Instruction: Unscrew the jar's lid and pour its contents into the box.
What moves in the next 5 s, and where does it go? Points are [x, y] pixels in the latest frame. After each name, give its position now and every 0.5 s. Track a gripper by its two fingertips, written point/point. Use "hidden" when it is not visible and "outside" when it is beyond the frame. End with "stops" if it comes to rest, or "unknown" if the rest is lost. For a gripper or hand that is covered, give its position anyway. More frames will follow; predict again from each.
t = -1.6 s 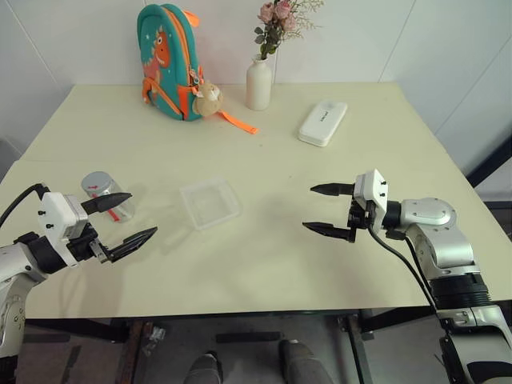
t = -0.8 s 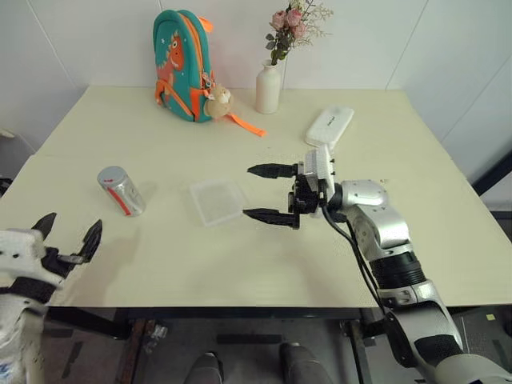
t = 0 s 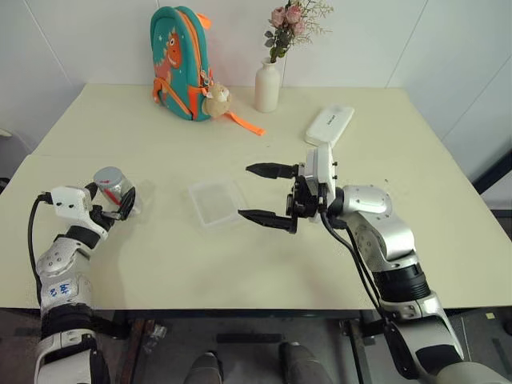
silver jar with red stripe: [118, 193] [154, 198] [190, 203] [217, 206] [218, 206] [218, 207] [226, 213] [228, 215] [224, 211] [223, 211] [219, 210]
grey lid with red arrow: [108, 178] [146, 181] [185, 184] [214, 185] [215, 186] [216, 186] [224, 191] [226, 192] [222, 189] [221, 189] [216, 188]
left gripper: [99, 182]/[134, 186] [143, 185]/[169, 195] [187, 188]/[205, 203] [218, 190]/[232, 208] [219, 190]/[233, 208] [221, 190]/[234, 209] [231, 196]/[244, 216] [236, 198]/[247, 219] [234, 194]/[244, 215] [232, 194]/[242, 215] [227, 194]/[238, 213]
right gripper: [246, 168]/[238, 211] [234, 164]/[223, 205] [223, 161]/[208, 199] [212, 160]/[196, 195] [209, 163]/[195, 193] [206, 166]/[194, 192] [208, 174]/[203, 202] [211, 174]/[217, 208] [208, 165]/[212, 206] [216, 156]/[216, 195] [263, 131]/[258, 164]

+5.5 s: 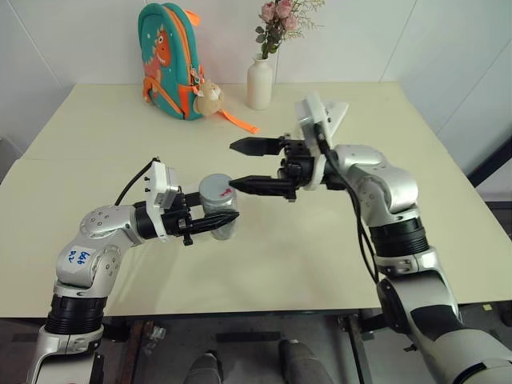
silver jar with red stripe: [220, 210] [221, 204] [219, 195] [220, 201] [221, 205] [224, 203] [222, 201] [225, 203] stops
grey lid with red arrow: [218, 188] [219, 182] [216, 172] [217, 178] [219, 183] [221, 180] stops
left gripper: [228, 194]/[239, 214] [228, 188]/[241, 207] [224, 179]/[238, 198] [226, 185]/[239, 204] [228, 189]/[241, 208] [230, 187]/[243, 206] [229, 185]/[242, 204] [231, 188]/[244, 207] stops
right gripper: [230, 146]/[228, 183] [213, 154]/[210, 191] [214, 151]/[210, 187] [210, 150]/[206, 187] [205, 152]/[200, 188] [204, 158]/[198, 195] [235, 150]/[232, 185] [232, 149]/[226, 183] [216, 151]/[209, 186] [216, 153]/[211, 189] [225, 152]/[220, 190]

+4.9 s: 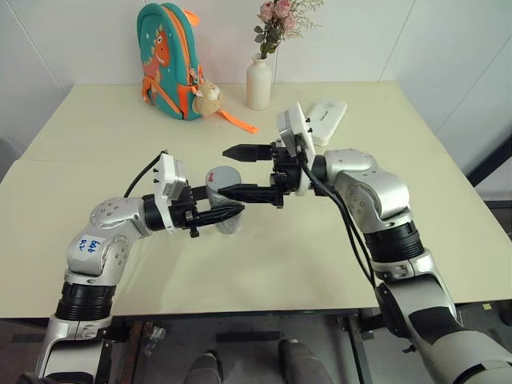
silver jar with red stripe: [226, 203] [226, 204] [226, 205] [226, 204] [222, 203] [205, 197] [198, 181] [158, 157] [171, 164] [182, 150] [192, 142]
grey lid with red arrow: [223, 180] [224, 181] [224, 182] [224, 180] [237, 173] [299, 180] [305, 215] [308, 216] hidden hidden hidden
left gripper: [232, 187]/[245, 206] [233, 188]/[245, 208] [233, 189]/[246, 209] [233, 188]/[245, 208] [228, 187]/[241, 206] [211, 182]/[226, 200] [202, 166]/[219, 182] [158, 141]/[178, 154] [158, 155]/[185, 166] [176, 143]/[199, 149] [192, 135]/[212, 138]
right gripper: [222, 153]/[217, 190] [234, 151]/[232, 186] [224, 156]/[223, 191] [211, 162]/[208, 195] [226, 159]/[221, 181] [297, 166]/[285, 182] [309, 195]/[292, 214] [262, 172]/[251, 206] [259, 184]/[249, 218] [258, 184]/[246, 216] [256, 182]/[242, 214]

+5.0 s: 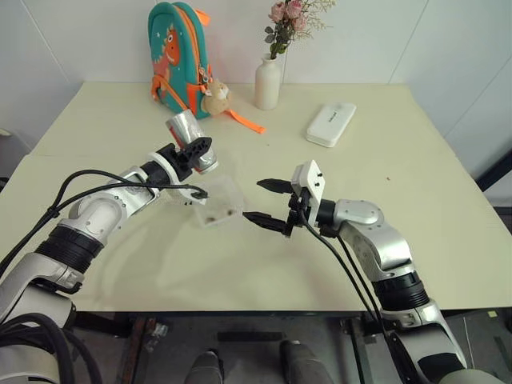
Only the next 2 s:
silver jar with red stripe: [192, 142] [159, 136] [101, 165] [107, 182] [111, 180]
small brown capsule: [230, 212] [209, 214] [210, 214] stops
left gripper: [192, 135]/[212, 138] [151, 130]/[175, 126] [82, 153]/[113, 155] [86, 176]/[124, 179] [80, 204]/[119, 216]
right gripper: [256, 182]/[242, 214] [257, 187]/[243, 216] [264, 189]/[250, 221] [265, 188]/[253, 220] [269, 191]/[256, 223]

